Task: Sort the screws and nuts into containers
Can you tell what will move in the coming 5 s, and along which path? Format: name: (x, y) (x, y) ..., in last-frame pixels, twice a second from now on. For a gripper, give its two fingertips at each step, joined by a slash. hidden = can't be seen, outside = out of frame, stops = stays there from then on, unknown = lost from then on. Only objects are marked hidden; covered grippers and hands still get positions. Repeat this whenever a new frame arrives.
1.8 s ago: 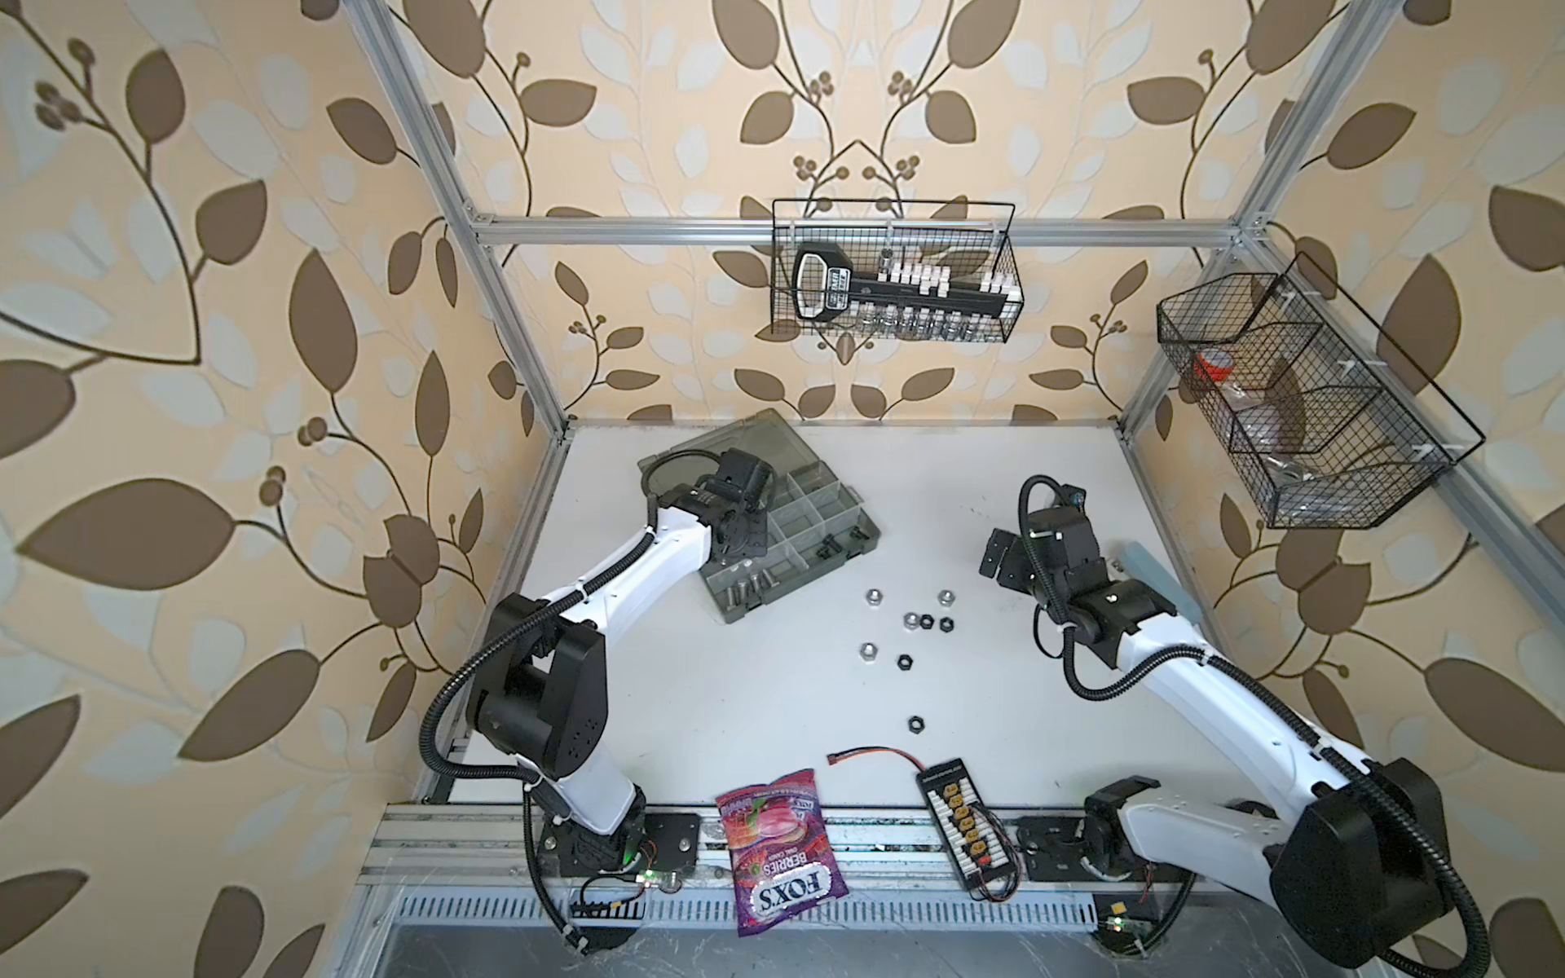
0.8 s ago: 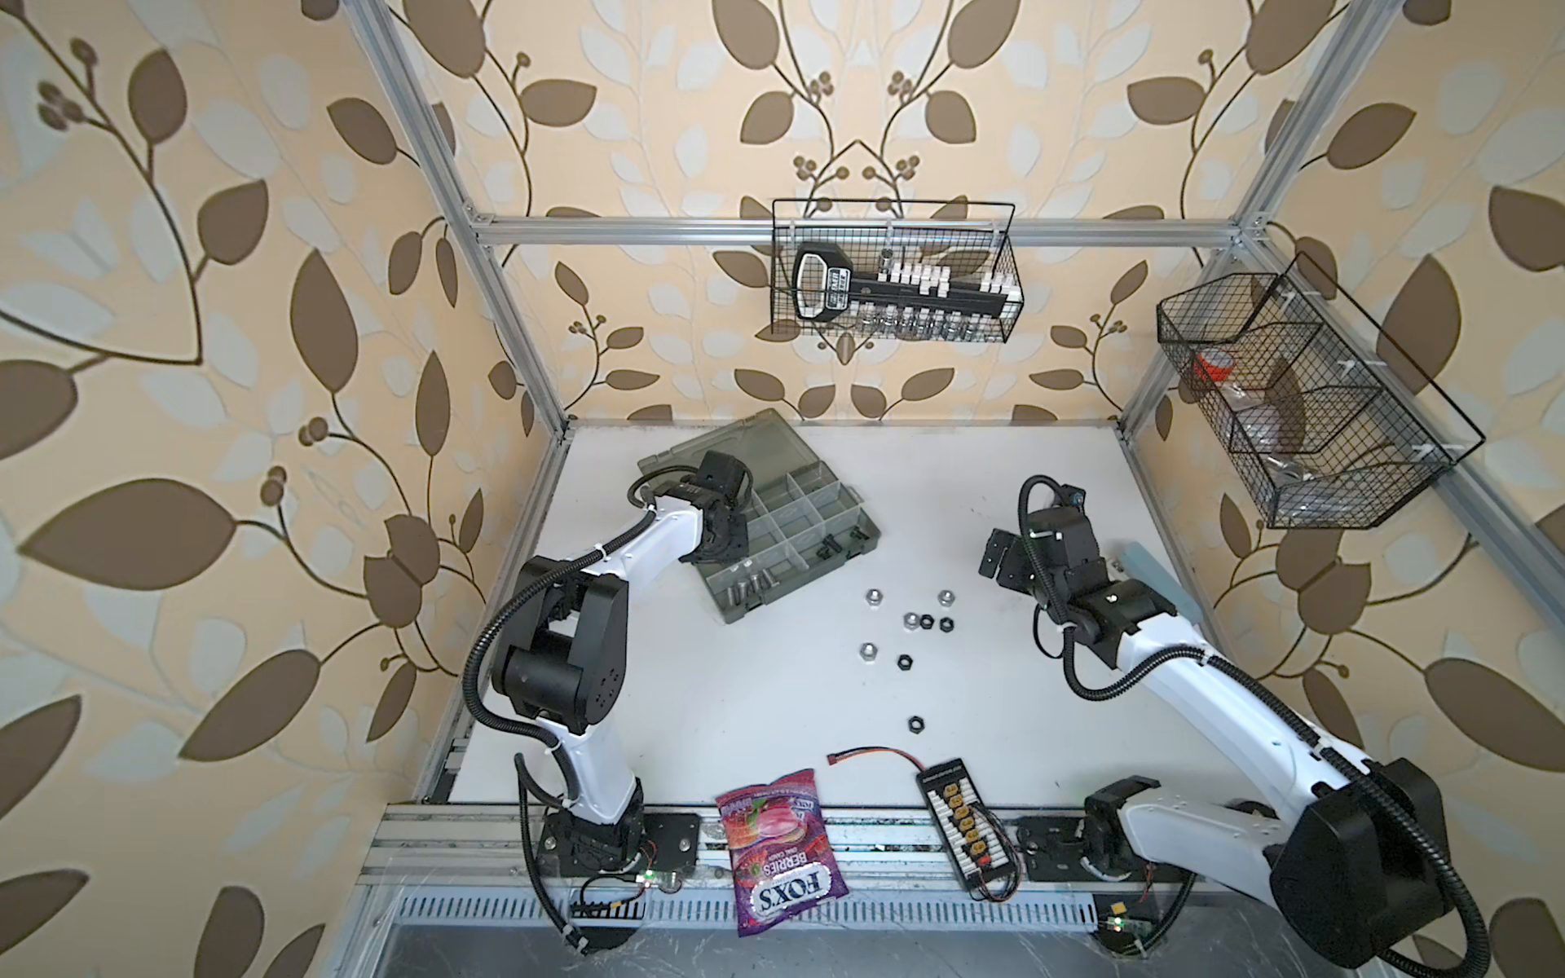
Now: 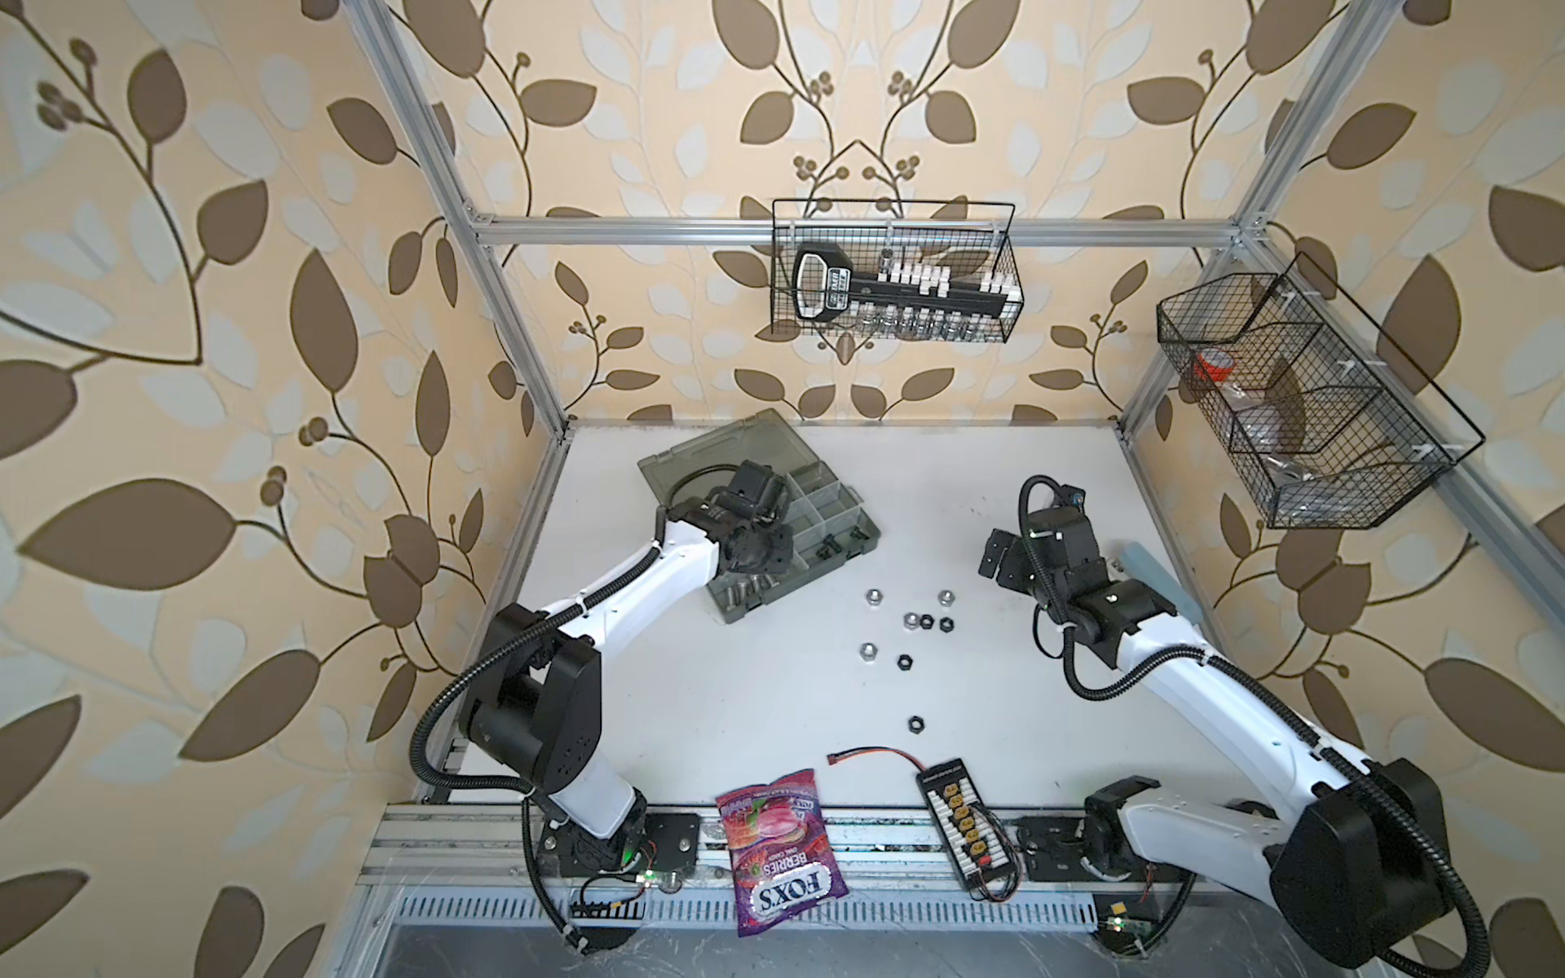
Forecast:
robot's left gripper: (761, 555)/(787, 556) (841, 634)/(869, 645) (859, 649)/(884, 661) (864, 648)/(885, 658) (859, 651)/(880, 661) (863, 652)/(877, 659) (863, 650)/(875, 657) (826, 599)/(839, 604) (735, 549)/(748, 549) (707, 548)/(720, 548) (703, 555)/(719, 554)

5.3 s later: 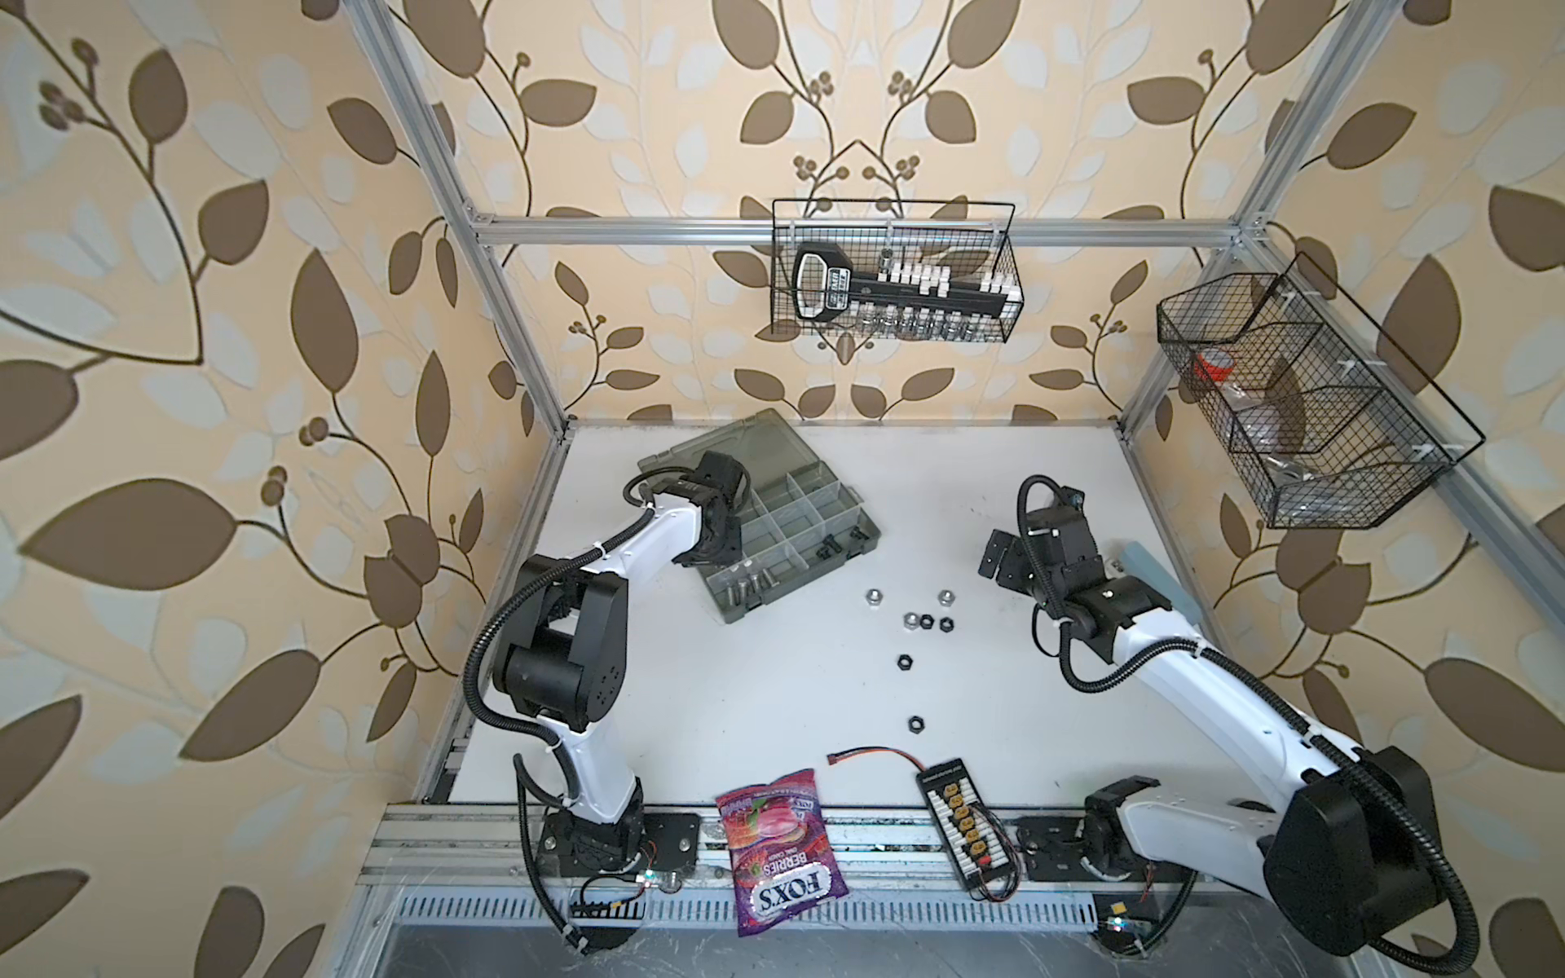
robot's left gripper: (700, 555)/(721, 554) (720, 544)/(749, 542) (831, 562)/(863, 570) (881, 588)/(907, 598) (869, 592)/(893, 603) (866, 597)/(886, 606) (867, 598)/(882, 604) (873, 594)/(888, 601) (875, 595)/(886, 600) (862, 606)/(873, 611) (830, 614)/(843, 619)

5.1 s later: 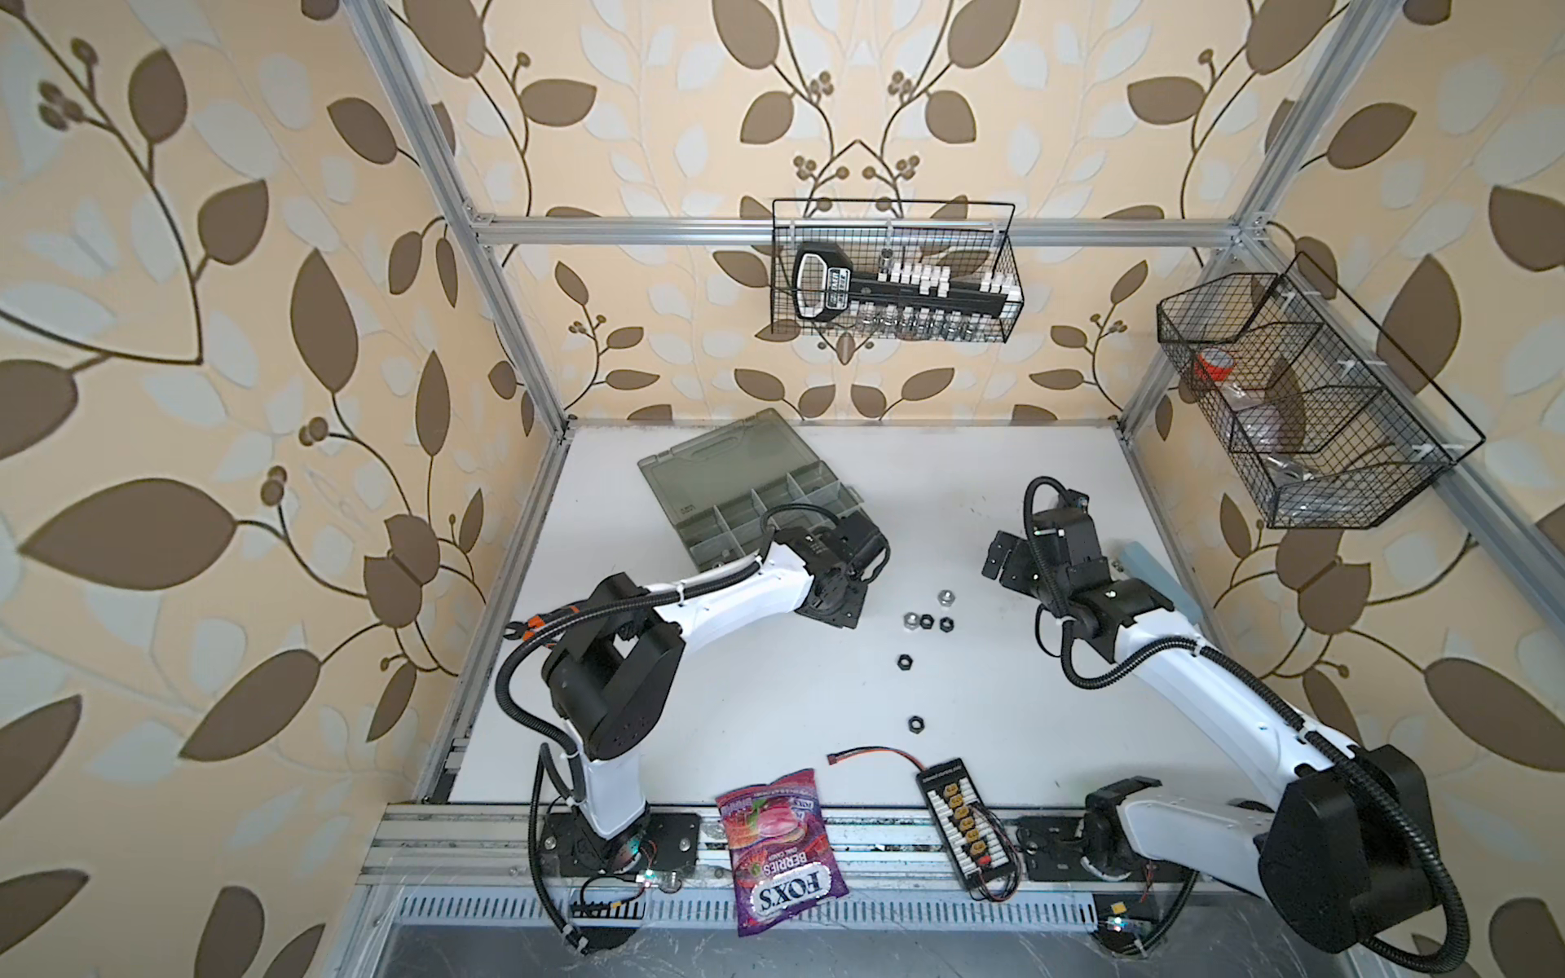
robot's left gripper: (827, 606)/(839, 610) (754, 559)/(767, 560) (704, 549)/(717, 548) (711, 551)/(723, 551) (708, 553)/(730, 552) (718, 533)/(748, 532) (838, 565)/(876, 579) (894, 605)/(924, 629) (902, 613)/(925, 633) stops

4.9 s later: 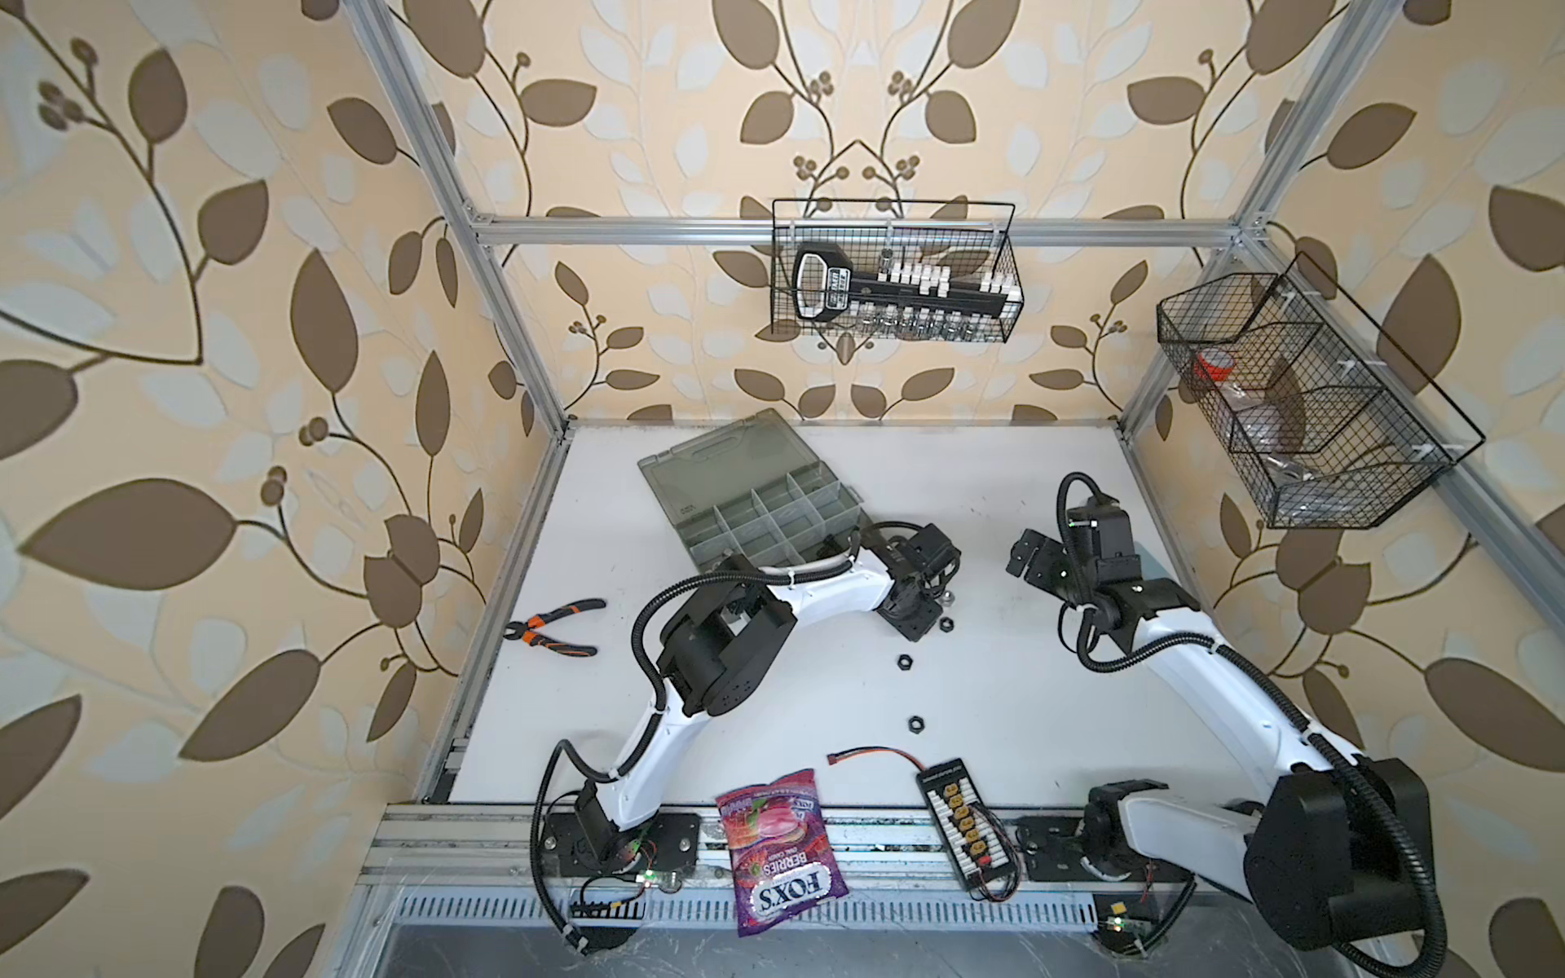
robot's left gripper: (905, 613)/(922, 628) (905, 615)/(920, 628) (902, 621)/(912, 629) (900, 622)/(911, 630) (883, 620)/(894, 628) (802, 567)/(815, 571) (711, 540)/(724, 538) (714, 556)/(726, 555) (711, 554)/(735, 551) (807, 543)/(833, 545) (920, 580)/(944, 589)
robot's right gripper: (1015, 549)/(1072, 576) (1015, 548)/(1072, 576) (1016, 548)/(1073, 576) (1017, 548)/(1074, 576) (1015, 548)/(1071, 576) (1011, 546)/(1067, 573) (1009, 546)/(1065, 572) (1009, 547)/(1065, 573) (1009, 549)/(1065, 576) (1014, 549)/(1070, 577) (1047, 558)/(1103, 592)

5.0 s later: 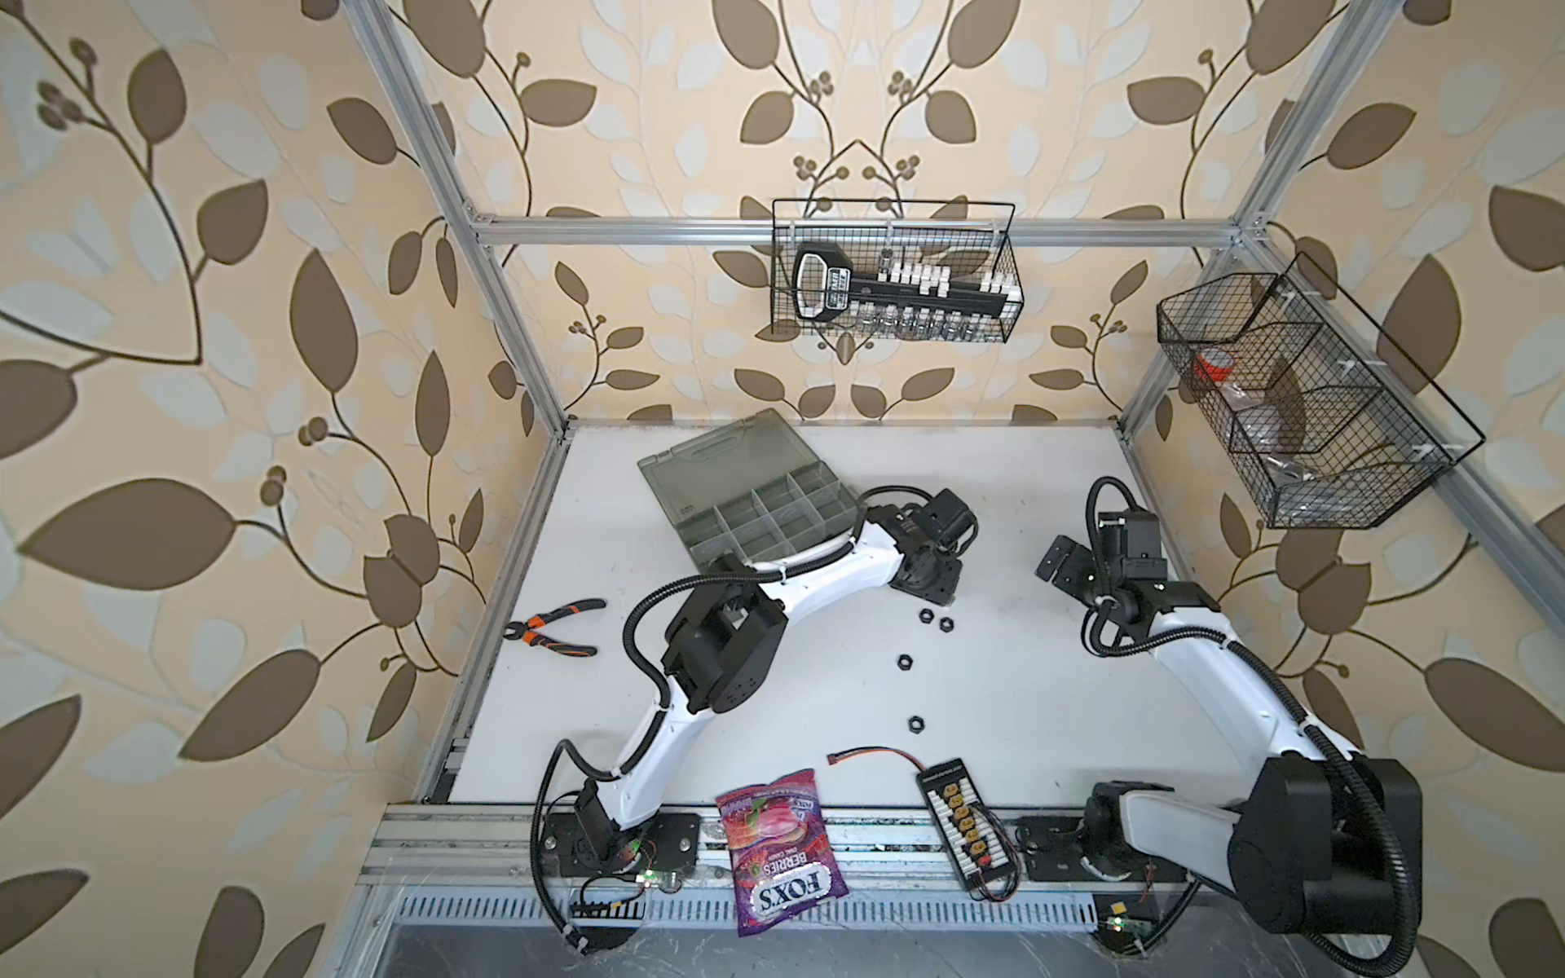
robot's left gripper: (920, 580)/(944, 589) (934, 589)/(959, 600) (936, 594)/(959, 605) (941, 598)/(960, 609) (941, 598)/(953, 606) (893, 584)/(905, 591) (792, 530)/(805, 532) (704, 537)/(717, 536) (707, 549)/(719, 548) (705, 558)/(730, 555) (686, 546)/(744, 534)
robot's right gripper: (1047, 558)/(1103, 592) (1047, 558)/(1103, 592) (1048, 557)/(1104, 592) (1047, 557)/(1103, 591) (1046, 557)/(1102, 591) (1043, 556)/(1099, 590) (1041, 555)/(1095, 589) (1037, 552)/(1091, 585) (1038, 551)/(1092, 585) (1039, 551)/(1093, 584) (998, 571)/(1049, 591)

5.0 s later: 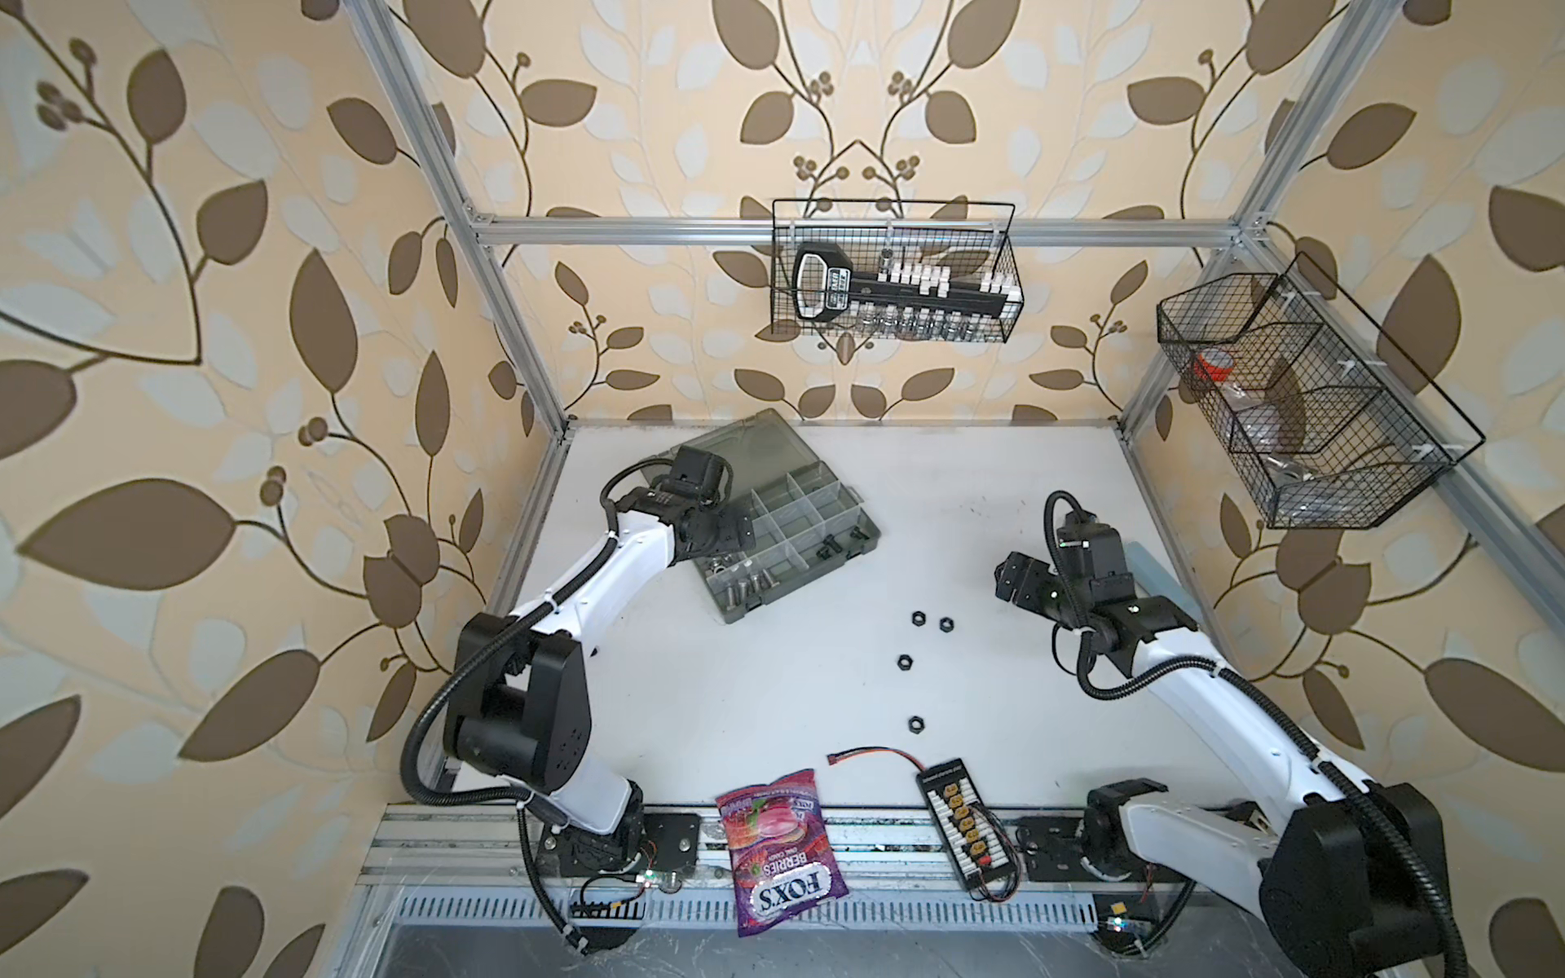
robot's left gripper: (686, 546)/(744, 534) (660, 573)/(721, 552) (628, 592)/(690, 565) (609, 617)/(669, 583) (612, 630)/(670, 593) (614, 632)/(671, 595) (614, 632)/(671, 595) (614, 632)/(671, 595) (614, 632)/(671, 595) (615, 637)/(673, 601) (630, 636)/(686, 601)
robot's right gripper: (998, 571)/(1049, 591) (974, 603)/(1022, 615) (967, 615)/(1013, 625) (960, 616)/(999, 621) (939, 623)/(969, 623) (939, 629)/(958, 628) (941, 627)/(953, 626) (936, 623)/(955, 622) (938, 620)/(950, 619) (936, 611)/(947, 610) (852, 542)/(863, 539)

